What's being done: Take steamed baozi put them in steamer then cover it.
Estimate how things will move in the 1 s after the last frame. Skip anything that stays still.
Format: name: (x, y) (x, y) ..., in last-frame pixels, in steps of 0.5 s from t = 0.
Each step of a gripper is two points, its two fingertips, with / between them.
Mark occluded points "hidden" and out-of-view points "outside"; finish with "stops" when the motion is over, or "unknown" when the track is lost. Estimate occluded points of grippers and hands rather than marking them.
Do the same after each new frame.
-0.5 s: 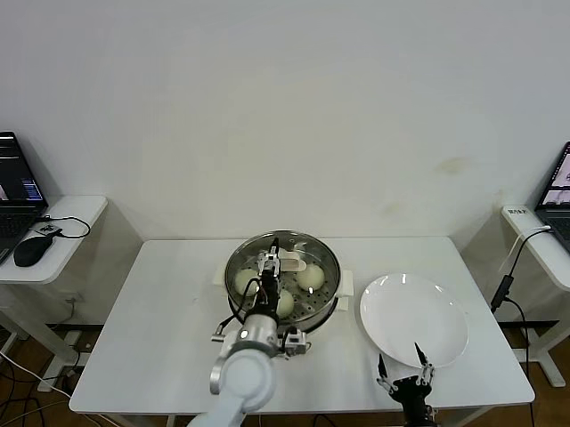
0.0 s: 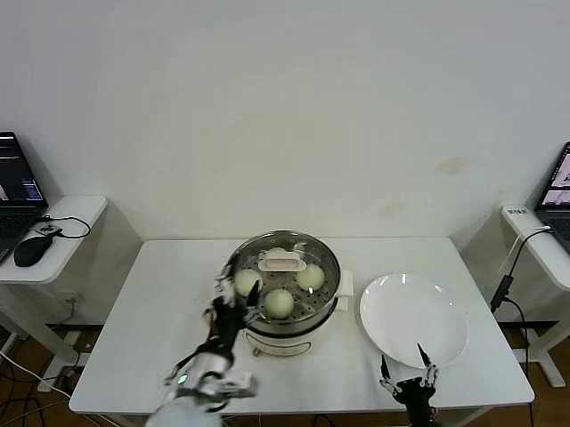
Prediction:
robot's left gripper: (238, 255)/(259, 280) (166, 304)/(210, 315) (144, 347)/(186, 345)
robot's right gripper: (418, 345)/(383, 355) (416, 351)/(381, 361) (405, 358)/(369, 370)

